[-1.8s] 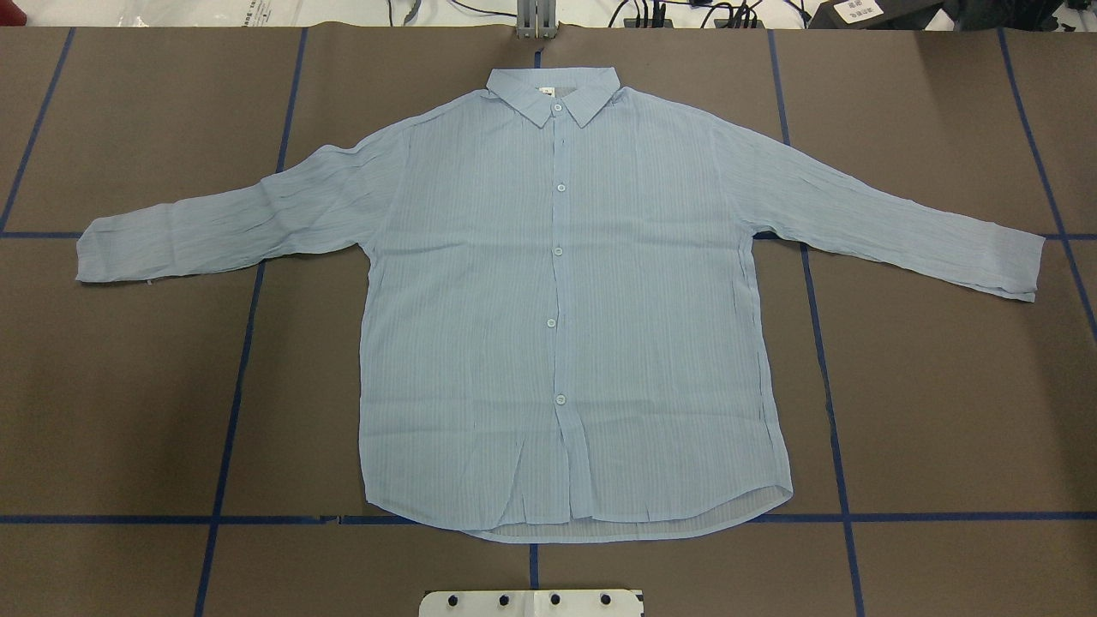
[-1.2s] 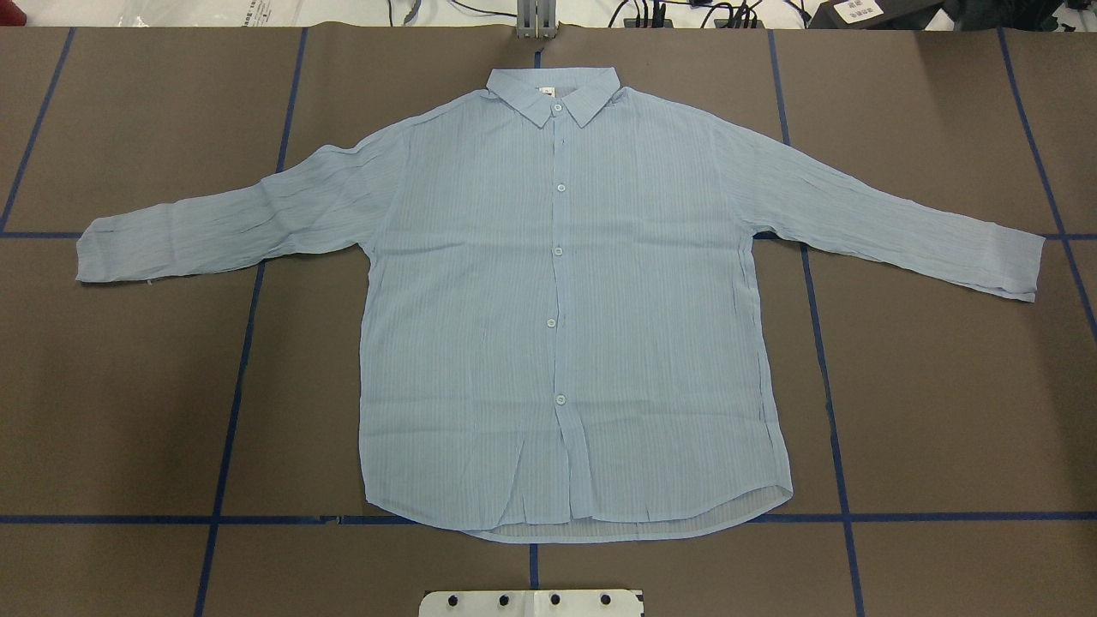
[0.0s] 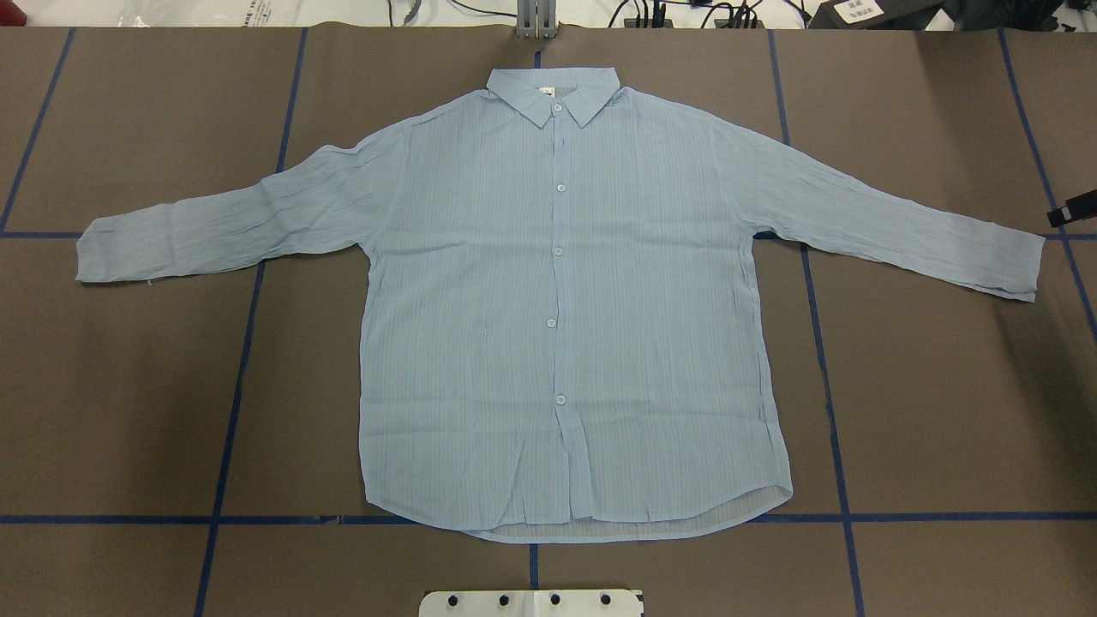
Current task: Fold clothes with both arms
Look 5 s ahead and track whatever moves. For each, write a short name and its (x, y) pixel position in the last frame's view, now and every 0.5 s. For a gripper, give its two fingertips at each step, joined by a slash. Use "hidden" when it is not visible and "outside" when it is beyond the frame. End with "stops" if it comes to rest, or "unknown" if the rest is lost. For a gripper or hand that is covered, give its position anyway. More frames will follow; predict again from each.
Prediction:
light blue button-up shirt: (564, 295) (564, 295) (564, 295) (564, 295) (564, 294) (564, 293) (560, 294) (550, 295) (541, 297) stops
robot's right gripper: (1052, 221)/outside (1027, 256)/(1076, 243) (1013, 280)/(1060, 267) (1008, 285)/(1043, 274) (1016, 282)/(1024, 279) (1018, 259)/(1018, 258) (986, 204)/(987, 204) (804, 163)/(804, 163) (645, 151)/(646, 150) (545, 160)/(546, 160) (491, 178)/(494, 177)

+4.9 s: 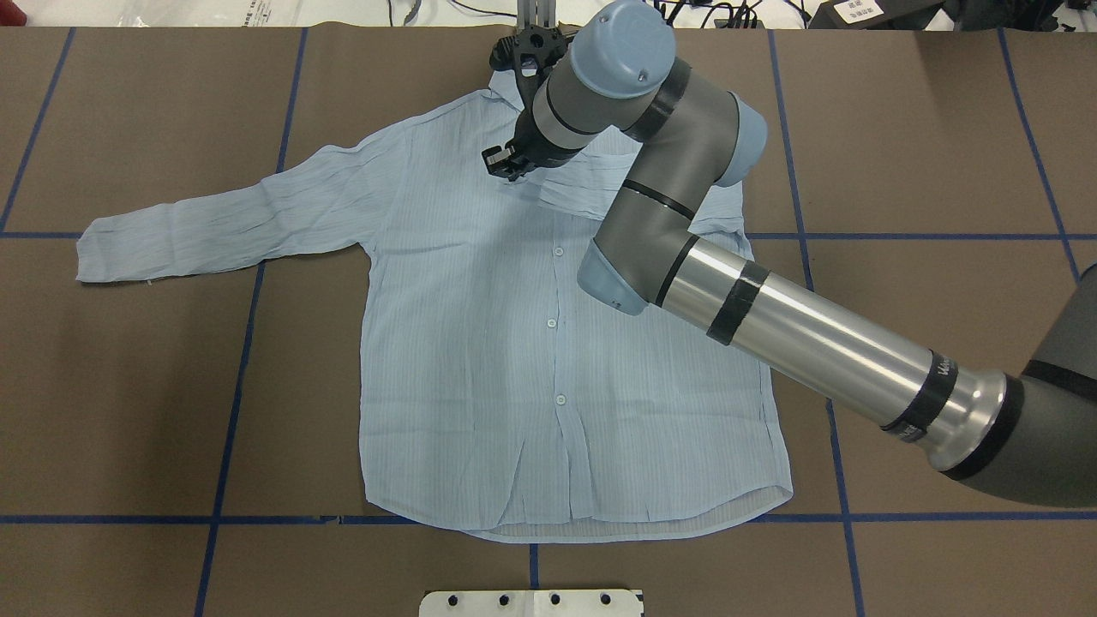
robot's left gripper: outside outside outside outside outside outside outside outside outside outside/(29, 184) (33, 227)/(92, 223)
robot's right gripper: (508, 174)/(509, 174) (439, 191)/(473, 179) (432, 195)/(491, 178) (474, 192)/(533, 186) (492, 206)/(549, 211) (480, 203)/(536, 209) (465, 199)/(522, 204) (420, 211)/(479, 216) (374, 203)/(439, 209) (423, 172)/(493, 176) (531, 167)/(600, 164)

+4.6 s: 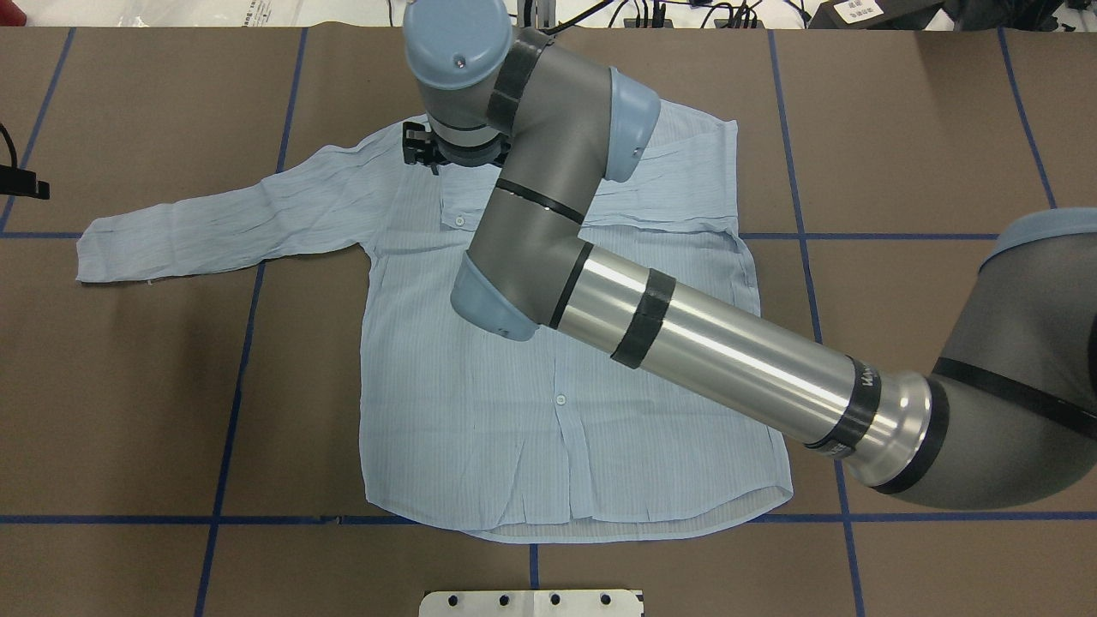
robot's left gripper: outside/(44, 192) (36, 231)/(95, 227) (52, 235)/(101, 232) (61, 233)/(106, 231) (72, 242)/(112, 240) (72, 245)/(109, 244) (72, 247)/(106, 245) (71, 248)/(101, 246) (76, 248)/(96, 246) (80, 248)/(94, 247) (90, 240)/(91, 240)
robot's right gripper: (439, 169)/(509, 172) (543, 168)/(612, 164) (556, 170)/(624, 166) (556, 171)/(624, 166) (557, 173)/(626, 168) (557, 174)/(625, 169) (556, 176)/(624, 171) (554, 180)/(622, 175) stops

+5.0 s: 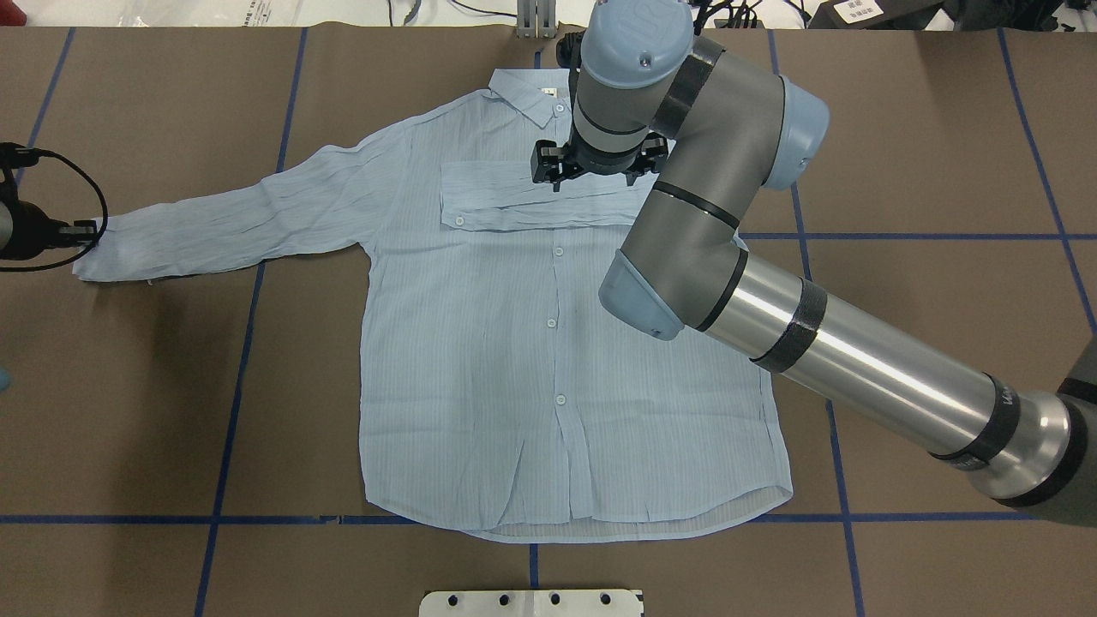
light blue button-up shirt: (533, 300) (538, 302) (544, 304) (556, 308) (565, 311) stops
robot's left gripper: (90, 240)/(91, 240) (115, 211)/(115, 210) (211, 150)/(211, 149) (373, 148)/(374, 147) (543, 113)/(543, 112) (605, 100)/(606, 99) (621, 137)/(621, 137) (684, 210)/(686, 208) (663, 234)/(709, 194) (550, 248)/(609, 211) (442, 263)/(507, 232)
robot's right gripper: (557, 186)/(624, 180) (580, 187)/(647, 181) (688, 200)/(754, 190) (825, 220)/(889, 202) (932, 232)/(995, 212) (947, 234)/(1010, 215) (944, 232)/(1008, 213) (935, 225)/(999, 206) (915, 213)/(978, 198) (838, 237)/(899, 233) (795, 350)/(857, 350)

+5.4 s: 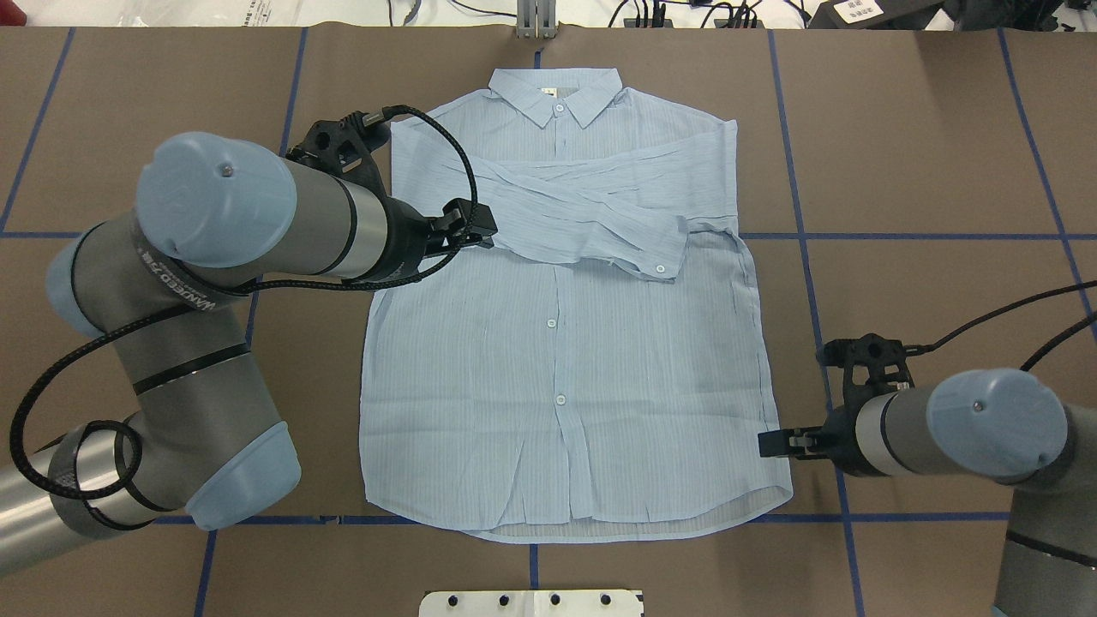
robot's left gripper: (420, 270)/(487, 239) (418, 271)/(484, 240) (415, 271)/(481, 240) (414, 272)/(480, 242) (403, 305)/(468, 277) (402, 455)/(466, 431) (374, 496)/(433, 474) (357, 495)/(410, 476) (357, 502)/(402, 486) stops
robot's right gripper: (766, 445)/(831, 444) (763, 478)/(822, 476) (778, 483)/(791, 482) (778, 487)/(789, 487) (778, 484)/(778, 484) (772, 468)/(772, 468) (772, 461)/(772, 461) (762, 458)/(762, 458) (764, 453)/(764, 453) stops

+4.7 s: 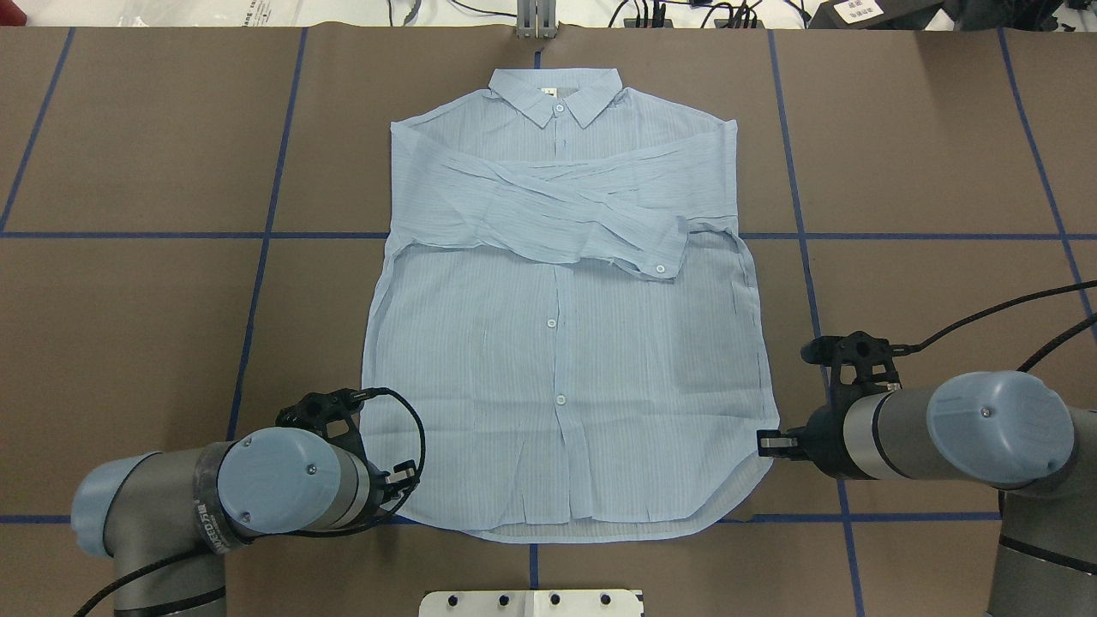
light blue button-up shirt: (567, 315) (567, 315) (566, 314) (566, 311) (566, 307) (565, 296) (564, 286) (563, 262) (563, 237) (564, 217) (567, 207)
robot's left gripper: (361, 502)/(397, 489) (372, 497)/(385, 493) (379, 487)/(379, 486) (385, 479)/(386, 479) (379, 472)/(379, 471) (368, 473)/(369, 473) (369, 474)/(369, 474) (373, 433)/(373, 433) (349, 332)/(349, 332) (356, 241)/(357, 241) (368, 185)/(368, 184)
robot's right gripper: (767, 448)/(767, 448) (768, 446)/(768, 446) (773, 437)/(773, 437) (781, 424)/(781, 424) (786, 419)/(786, 419) (795, 406)/(795, 406) (797, 403)/(797, 403) (802, 362)/(802, 362) (789, 291)/(789, 291) (785, 222)/(785, 222) (793, 145)/(793, 145)

